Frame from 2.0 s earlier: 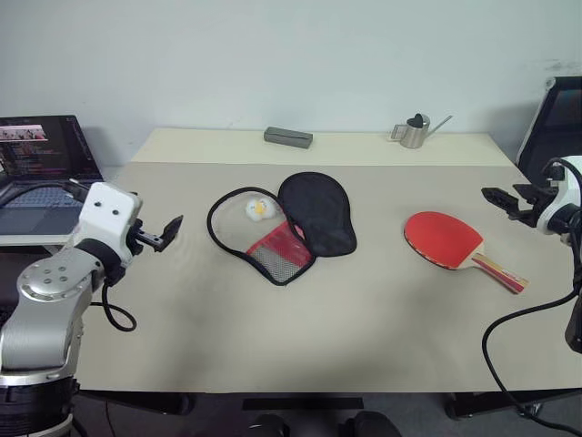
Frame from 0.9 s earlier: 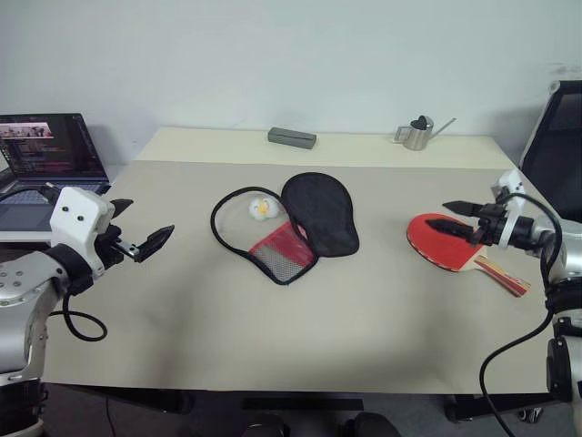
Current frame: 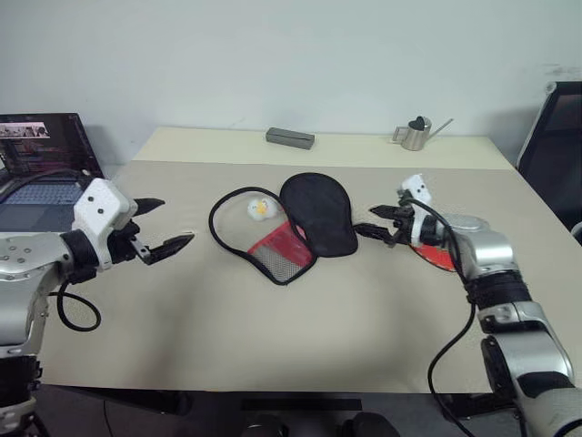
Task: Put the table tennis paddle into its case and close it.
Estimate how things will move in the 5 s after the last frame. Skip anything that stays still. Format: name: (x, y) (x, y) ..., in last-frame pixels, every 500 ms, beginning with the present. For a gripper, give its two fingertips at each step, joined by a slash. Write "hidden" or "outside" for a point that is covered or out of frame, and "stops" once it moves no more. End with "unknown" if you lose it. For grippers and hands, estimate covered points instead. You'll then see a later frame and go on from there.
black and red paddle case: (285, 227) (278, 227) (280, 225) (281, 224) (311, 246) (303, 276) (312, 293) (310, 293) stops
white plush keychain charm: (261, 209) (255, 210) (255, 210) (255, 210) (260, 212) (258, 219) (269, 226) (267, 226) (265, 226) stops
left gripper: (195, 235)/(166, 202) (213, 236)/(191, 204) (213, 243)/(191, 212) (213, 250)/(192, 219) (240, 283)/(226, 247) (252, 310)/(246, 265) (258, 315)/(254, 269) (255, 294)/(246, 252) (249, 272)/(236, 234) (250, 266)/(235, 229) (253, 270)/(239, 232)
right gripper: (352, 227)/(368, 209) (329, 229)/(351, 216) (336, 229)/(349, 221) (344, 229)/(347, 226) (374, 264)/(376, 260) (371, 294)/(373, 290) (385, 309)/(387, 305) (372, 278)/(377, 269) (356, 240)/(367, 225) (343, 208)/(366, 200) (360, 232)/(367, 217)

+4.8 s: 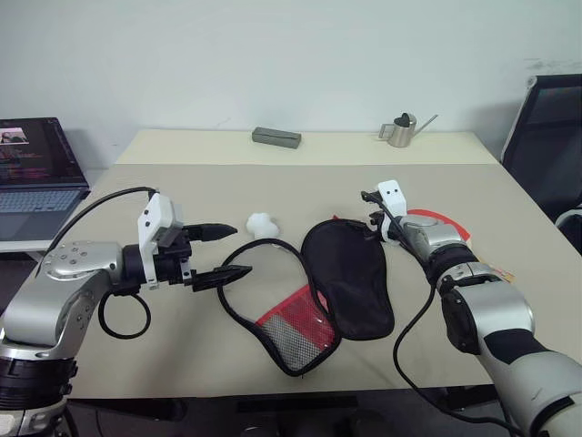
black and red paddle case: (306, 293) (306, 293) (306, 293) (306, 293) (305, 293) (316, 280) (322, 271) (324, 270) (317, 270) stops
white plush keychain charm: (262, 226) (262, 226) (262, 226) (262, 226) (262, 226) (281, 217) (292, 211) (294, 211) (288, 211) stops
left gripper: (253, 268)/(238, 230) (253, 273)/(240, 235) (252, 274)/(240, 237) (251, 272)/(240, 234) (250, 270)/(238, 232) (249, 270)/(237, 233) (250, 269)/(239, 231) (252, 271)/(240, 234) (251, 270)/(239, 233) (261, 265)/(248, 228) (275, 265)/(264, 224)
right gripper: (360, 235)/(369, 216) (359, 228)/(363, 220) (357, 220)/(365, 217) (351, 224)/(362, 222) (351, 230)/(358, 228) (370, 229)/(373, 226) (379, 228)/(382, 225) (377, 225)/(387, 221) (399, 208)/(420, 208) (405, 238)/(428, 224) (447, 260)/(472, 249)

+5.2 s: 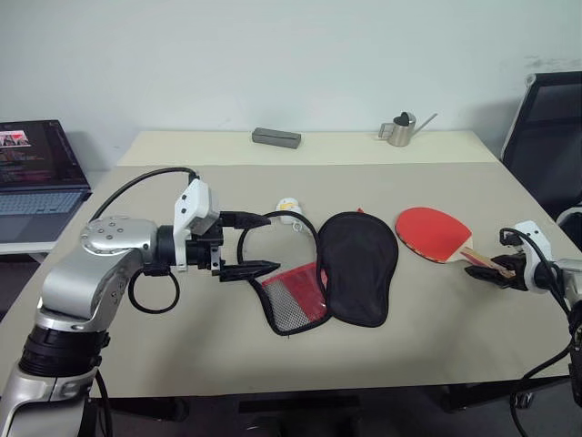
red table tennis paddle: (443, 240) (440, 242) (439, 242) (429, 224) (384, 227) (379, 242) (369, 245) (370, 249) (365, 249) (363, 256) (365, 256)
left gripper: (280, 265)/(271, 222) (281, 270)/(275, 225) (277, 268)/(270, 224) (244, 249)/(227, 211) (233, 251)/(216, 213) (235, 247)/(220, 209) (240, 246)/(226, 207) (243, 247)/(230, 208) (244, 248)/(231, 208) (244, 249)/(232, 210) (247, 257)/(237, 216)
right gripper: (464, 269)/(489, 259) (457, 268)/(478, 258) (457, 268)/(471, 261) (445, 249)/(457, 245) (397, 252)/(407, 249) (389, 270)/(401, 266) (376, 275)/(389, 271) (379, 279)/(390, 275) (375, 277)/(387, 274) (380, 265)/(396, 261) (405, 268)/(406, 265)

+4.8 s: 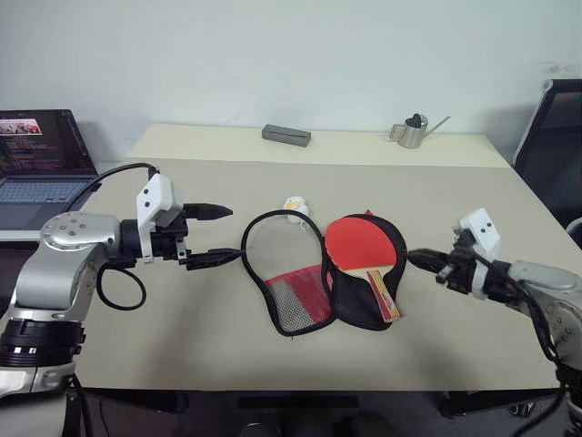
left gripper: (245, 252)/(233, 212) (251, 264)/(244, 221) (256, 271)/(250, 228) (254, 273)/(249, 230) (250, 271)/(243, 229) (244, 268)/(236, 227) (251, 265)/(245, 223) (252, 265)/(245, 224) (251, 267)/(245, 225) stops
right gripper: (406, 257)/(408, 253) (402, 285)/(403, 282) (392, 312)/(394, 309) (379, 320)/(381, 316) (369, 304)/(376, 295) (350, 290)/(376, 271) (362, 292)/(377, 278) (359, 290)/(377, 277) (355, 289)/(375, 276) (356, 287)/(375, 276) (363, 289)/(376, 281)

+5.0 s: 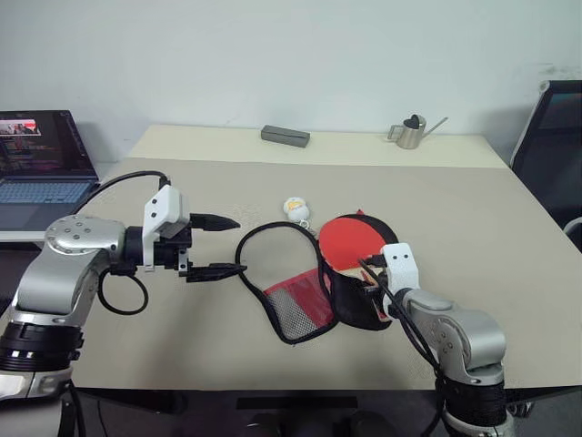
red table tennis paddle: (357, 256) (364, 252) (365, 253) (362, 254) (360, 254) (360, 254) (364, 255) (366, 255) (372, 257) stops
black and red paddle case: (318, 276) (318, 275) (318, 275) (317, 275) (316, 275) (316, 275) (319, 275) (321, 275) (328, 275) (333, 273) (350, 266)
white plush keychain charm: (295, 209) (295, 209) (295, 209) (292, 209) (291, 209) (291, 209) (295, 209) (298, 209) (306, 210) stops
left gripper: (247, 267)/(241, 226) (243, 263)/(236, 222) (242, 261)/(233, 219) (240, 258)/(230, 217) (231, 256)/(217, 219) (214, 265)/(194, 234) (212, 277)/(203, 264) (231, 283)/(230, 281) (256, 279)/(255, 277) (282, 267)/(281, 264) (316, 253)/(314, 250)
right gripper: (363, 289)/(376, 281) (365, 283)/(378, 278) (360, 279)/(379, 274) (346, 261)/(374, 253) (350, 249)/(364, 244) (351, 252)/(354, 249) (345, 256)/(347, 252) (345, 261)/(347, 257) (344, 263)/(346, 260) (344, 265)/(346, 262) (372, 255)/(374, 252)

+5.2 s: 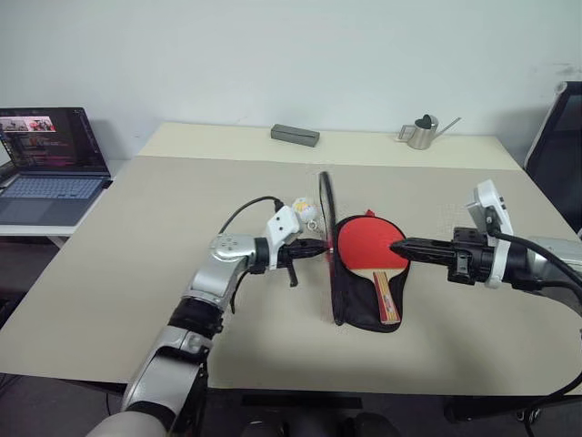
red table tennis paddle: (374, 257) (372, 257) (371, 257) (374, 257) (371, 257) (366, 255) (364, 255) (368, 256) (370, 263) (372, 277) (376, 290)
black and red paddle case: (361, 262) (364, 266) (367, 270) (370, 270) (367, 270) (362, 270) (363, 268) (367, 270) (370, 279) (371, 294) (375, 309)
white plush keychain charm: (305, 210) (304, 210) (303, 210) (305, 210) (302, 210) (296, 211) (296, 211) (299, 212) (303, 214) (309, 220) (316, 229)
left gripper: (331, 247)/(329, 244) (323, 242)/(321, 239) (315, 237)/(313, 234) (282, 249)/(281, 247) (283, 237)/(282, 234) (284, 241)/(283, 239) (276, 244)/(275, 241) (263, 261)/(263, 259) (253, 289)/(252, 286) (251, 307)/(250, 304) (253, 312)/(252, 310)
right gripper: (389, 248)/(391, 244) (393, 252)/(395, 249) (397, 257)/(399, 253) (391, 284)/(414, 265) (385, 283)/(390, 281) (372, 286)/(377, 284) (374, 283)/(377, 280) (377, 287)/(380, 283) (379, 297)/(382, 293) (380, 313)/(383, 309) (387, 329)/(389, 325)

